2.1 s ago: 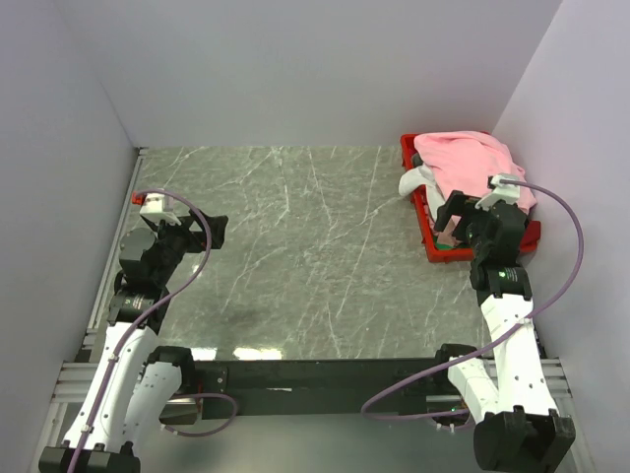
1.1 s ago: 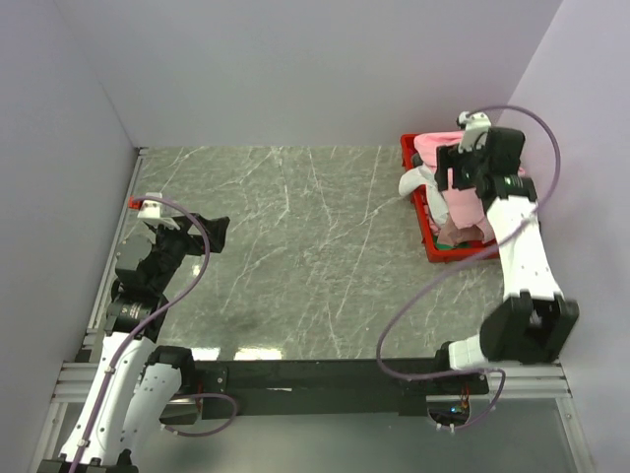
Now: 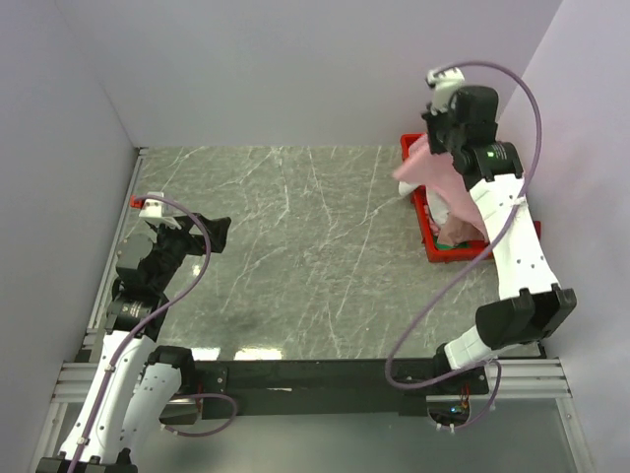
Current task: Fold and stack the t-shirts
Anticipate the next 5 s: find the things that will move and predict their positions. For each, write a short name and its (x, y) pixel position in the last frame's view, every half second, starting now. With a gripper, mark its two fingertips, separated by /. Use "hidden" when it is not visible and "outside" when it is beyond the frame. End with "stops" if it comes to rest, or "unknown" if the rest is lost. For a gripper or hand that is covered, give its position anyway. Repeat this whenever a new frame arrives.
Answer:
pink t-shirt: (450, 180) (354, 193) (301, 213) (294, 230) (294, 235) (294, 235) (294, 235) (294, 235) (292, 233) (288, 232) (283, 247)
robot's left gripper: (197, 215)/(229, 218) (188, 213)/(221, 215) (184, 213)/(218, 214) (187, 213)/(221, 215) (215, 228)/(242, 225) (233, 267)/(254, 252) (252, 283)/(269, 271) (265, 269)/(266, 268) (262, 247)/(262, 247) (258, 248)/(258, 248) (240, 237)/(240, 237)
robot's right gripper: (432, 131)/(432, 131) (354, 106)/(354, 106) (279, 136)/(279, 136) (311, 208)/(328, 187) (365, 252)/(377, 227) (366, 249)/(378, 229) (362, 254)/(373, 235) (357, 263)/(365, 242) (352, 283)/(352, 259) (346, 267)/(346, 254) (341, 237)/(341, 237)

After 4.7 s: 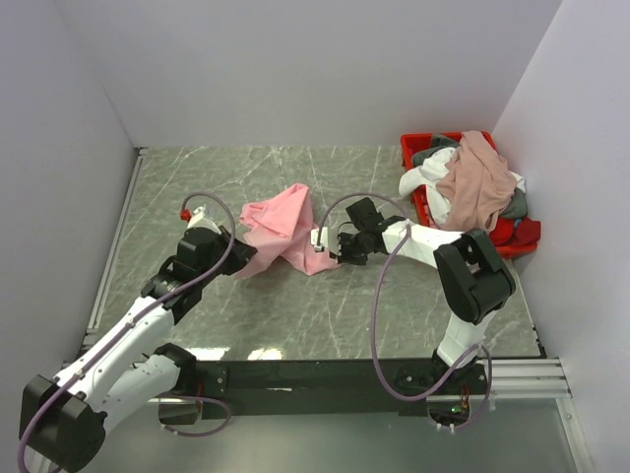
pink t-shirt: (285, 232) (281, 260) (276, 289) (282, 281) (280, 271) (280, 270) stops
robot's left gripper: (255, 249)/(255, 249) (202, 206)/(202, 206) (146, 202)/(146, 202) (206, 195)/(207, 194) (190, 183)/(208, 163) (194, 255)/(211, 237) (202, 267)/(211, 253) (193, 249)/(202, 235) (196, 250)/(202, 241) (198, 240)/(198, 240) (197, 157)/(202, 147)
robot's right gripper: (343, 261)/(343, 261) (361, 173)/(361, 173) (422, 170)/(422, 170) (344, 166)/(344, 166) (347, 182)/(364, 168) (350, 297)/(346, 272) (354, 281)/(356, 257) (356, 276)/(358, 253) stops

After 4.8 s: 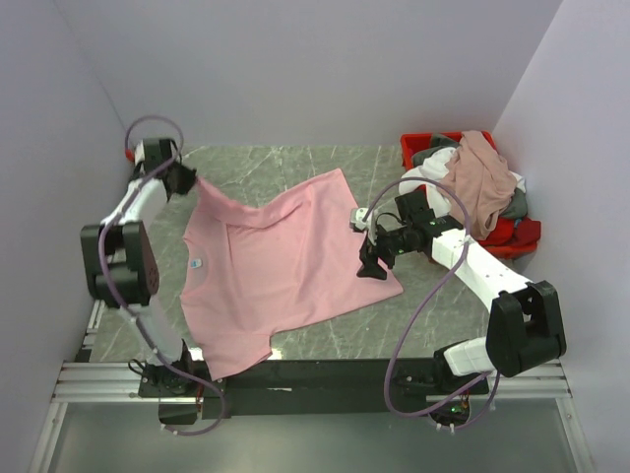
pink t-shirt: (279, 266) (277, 265) (276, 263) (276, 263) (286, 268) (292, 271) (292, 271) (292, 271) (291, 270) (289, 268) (286, 265)
robot's left gripper: (196, 181)/(196, 181) (185, 179)/(194, 163) (175, 244)/(188, 227) (172, 248)/(186, 232) (176, 245)/(190, 231) (185, 201)/(199, 187) (204, 179)/(214, 170) (218, 182)/(225, 177) (222, 175)/(222, 175) (220, 174)/(220, 174) (209, 172)/(209, 172)
robot's right gripper: (357, 274)/(360, 253) (363, 270)/(366, 248) (386, 317)/(382, 295) (383, 303)/(382, 297) (405, 325)/(405, 324) (370, 242)/(376, 228) (351, 211)/(359, 203) (351, 208)/(358, 201) (352, 206)/(359, 200) (361, 180)/(371, 179) (372, 183)/(383, 182)

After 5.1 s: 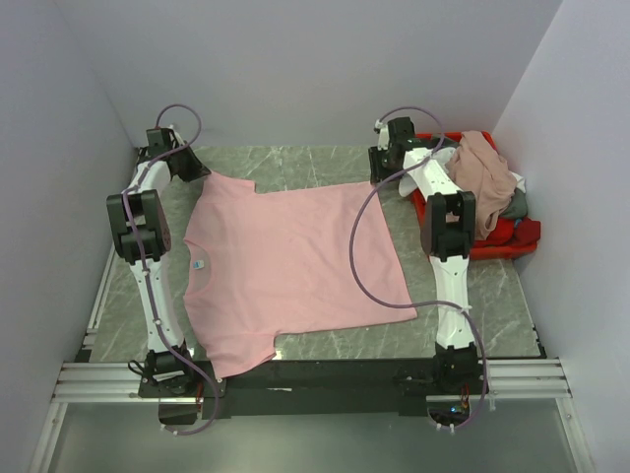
pink t-shirt: (285, 265) (285, 265) (285, 265) (285, 265) (284, 263) (289, 231) (284, 159) (283, 195) (286, 272) (290, 264) (292, 250)
robot's left gripper: (210, 171)/(210, 171) (211, 171)/(211, 171) (213, 169)/(213, 169) (215, 172)/(215, 172) (216, 171)/(216, 171) (198, 134)/(198, 134) (148, 78)/(148, 78) (55, 88)/(55, 88) (165, 138)/(165, 138) (204, 173)/(204, 173) (203, 150)/(203, 150)
robot's right gripper: (372, 183)/(382, 182) (370, 182)/(378, 181) (368, 185)/(376, 184) (368, 186)/(374, 185) (371, 186)/(371, 186) (373, 154)/(373, 154) (417, 91)/(417, 91) (500, 108)/(500, 108) (396, 163)/(396, 163) (362, 176)/(362, 176) (365, 161)/(365, 161)

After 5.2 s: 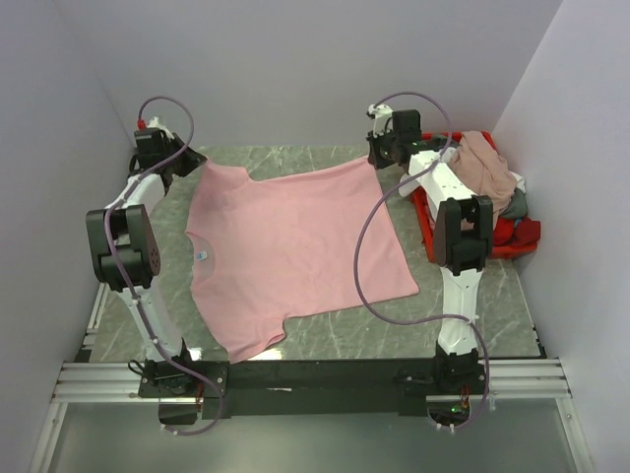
pink t-shirt: (292, 247) (292, 247) (292, 248) (292, 251) (293, 254) (293, 256) (293, 259) (294, 263) stops
robot's left gripper: (205, 158)/(205, 158) (194, 162)/(194, 162) (196, 168)/(196, 168) (199, 177)/(199, 177) (200, 182)/(200, 182) (200, 190)/(200, 190) (201, 200)/(201, 200) (204, 217)/(204, 217) (212, 233)/(212, 233) (214, 257)/(225, 250) (222, 222)/(243, 217)
robot's right gripper: (368, 161)/(368, 161) (373, 161)/(373, 161) (375, 163)/(375, 163) (374, 168)/(374, 168) (374, 172)/(374, 172) (375, 175)/(375, 175) (377, 181)/(377, 181) (376, 183)/(382, 181) (368, 179)/(384, 168) (364, 193)/(377, 182) (360, 212)/(372, 197)

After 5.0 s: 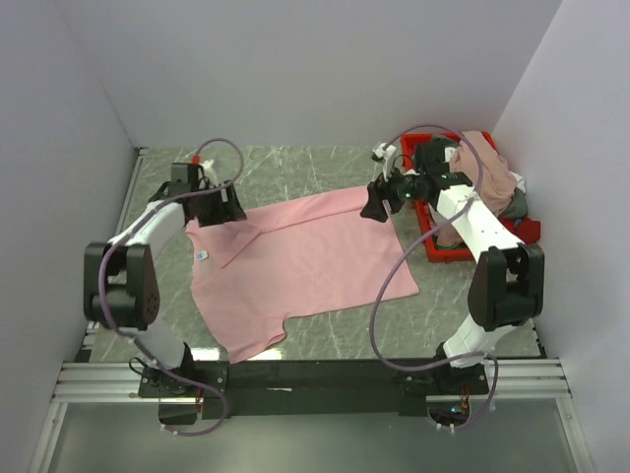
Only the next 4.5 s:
pink t-shirt: (294, 265) (294, 265) (294, 265) (294, 265) (294, 265) (295, 265) (295, 265) (295, 265) (291, 263) (272, 254)
robot's left gripper: (225, 221)/(246, 217) (242, 228)/(253, 228) (255, 233)/(257, 233) (268, 245)/(280, 246) (246, 224)/(261, 225) (261, 242)/(271, 243) (247, 221)/(266, 219) (198, 228)/(207, 219) (193, 230)/(199, 224) (181, 199)/(183, 196)
robot's right gripper: (360, 214)/(371, 199) (360, 231)/(370, 214) (361, 229)/(370, 212) (362, 228)/(372, 211) (362, 229)/(372, 211) (362, 229)/(372, 212) (364, 229)/(374, 212) (364, 229)/(374, 213) (365, 229)/(376, 212) (367, 213)/(380, 200)

